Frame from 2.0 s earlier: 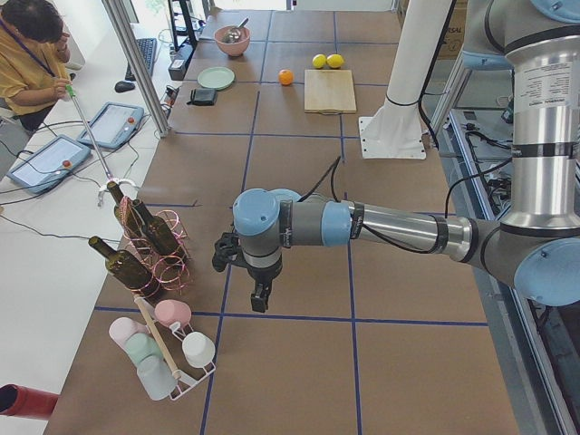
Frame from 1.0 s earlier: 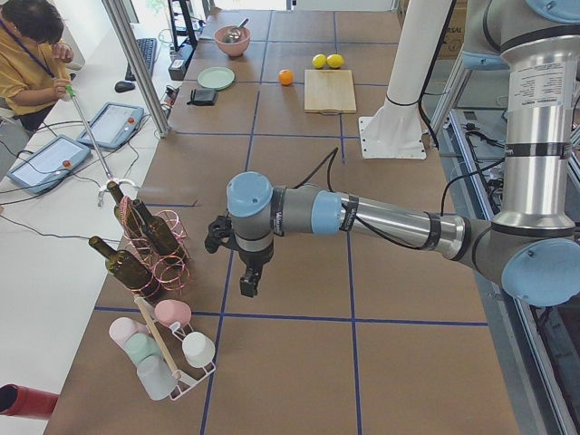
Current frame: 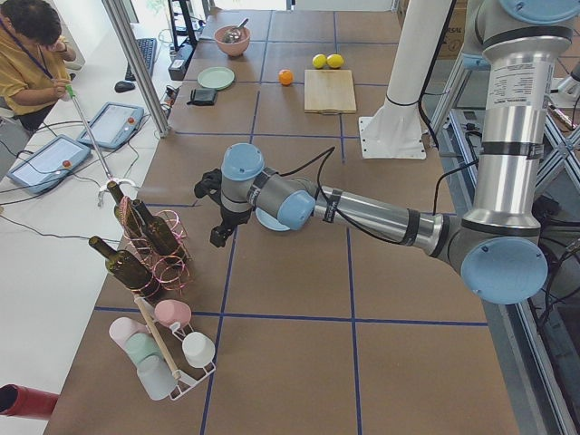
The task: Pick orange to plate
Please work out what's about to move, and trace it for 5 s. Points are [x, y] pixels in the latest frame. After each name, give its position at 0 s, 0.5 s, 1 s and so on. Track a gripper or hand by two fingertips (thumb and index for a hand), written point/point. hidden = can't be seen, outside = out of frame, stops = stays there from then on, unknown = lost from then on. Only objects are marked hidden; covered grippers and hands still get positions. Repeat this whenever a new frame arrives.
light blue plate: [280, 212] [280, 212] [280, 212] [280, 212] [280, 204] [279, 183] [277, 163] [275, 143] [274, 132] stops
hand on the left: [69, 81]/[71, 85] [69, 81]/[71, 85] [69, 81]/[71, 85] [68, 78]/[70, 82] [65, 67]/[69, 72] [63, 54]/[68, 59] [63, 56]/[69, 61] [63, 58]/[70, 63] [65, 56]/[71, 61] [65, 54]/[70, 59] [63, 58]/[67, 63]
hand on the right: [55, 43]/[48, 46] [51, 44]/[45, 47] [67, 56]/[69, 59] [70, 59]/[76, 64] [65, 56]/[70, 62] stops
robot's left gripper: [230, 238]/[249, 217] [263, 228]/[271, 206] [277, 236]/[280, 218] [280, 238]/[281, 227] [280, 229]/[280, 229] [275, 198]/[275, 197] [264, 157]/[264, 156] [272, 146]/[272, 146] [275, 148]/[275, 143] [268, 155]/[272, 137] [234, 183]/[248, 166]
robot's right gripper: [297, 15]/[294, 10] [297, 15]/[295, 10] [297, 15]/[295, 10] [297, 15]/[295, 10] [297, 15]/[295, 10] [297, 15]/[295, 10] [297, 15]/[295, 10] [297, 16]/[295, 10] [297, 16]/[295, 10] [291, 15]/[288, 10] [288, 21]/[284, 15]

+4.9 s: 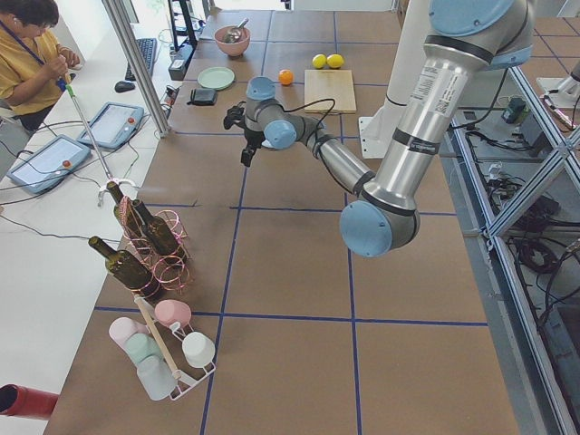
orange: [285, 77] [285, 77] [285, 77] [285, 77] [285, 77] [285, 77] [285, 77] [285, 77] [284, 81] [279, 90] [275, 99]
hand on the left: [63, 57]/[67, 63] [63, 60]/[69, 64] [62, 58]/[66, 62] [60, 56]/[64, 60] [61, 57]/[65, 62] [65, 61]/[69, 66] [70, 68]/[75, 72] [72, 71]/[77, 75] stops
robot's left gripper: [242, 172]/[254, 156] [224, 239]/[243, 219] [257, 308]/[267, 278] [277, 319]/[281, 284] [280, 320]/[284, 286] [280, 320]/[284, 286] [280, 319]/[284, 285] stops
robot's right gripper: [290, 20]/[285, 14] [281, 27]/[277, 21] [276, 32]/[272, 25] [275, 40]/[271, 32] [276, 56]/[272, 48] [280, 77]/[277, 69] [285, 85]/[283, 76] [289, 89]/[286, 79] [291, 91]/[288, 82] [287, 94]/[284, 86] [279, 111]/[278, 102]

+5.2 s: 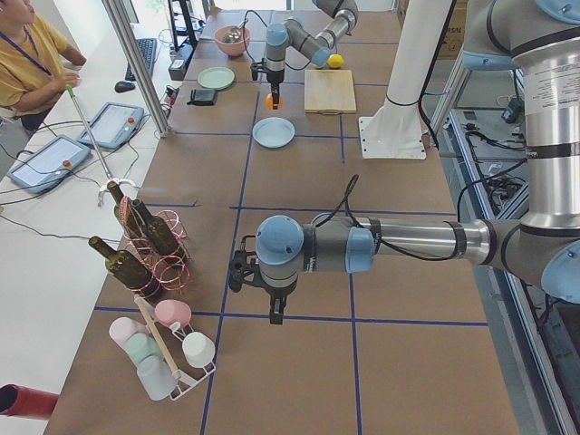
orange: [274, 101] [273, 114] [273, 126] stops
robot's right gripper: [276, 121]/[276, 111] [276, 138]/[277, 127] [276, 140]/[276, 128] [276, 141]/[277, 127] [266, 125]/[268, 112] [263, 90]/[263, 80] [270, 50]/[265, 41] [284, 28]/[277, 20] [296, 22]/[292, 15] [303, 20]/[299, 14] [303, 20]/[300, 14]

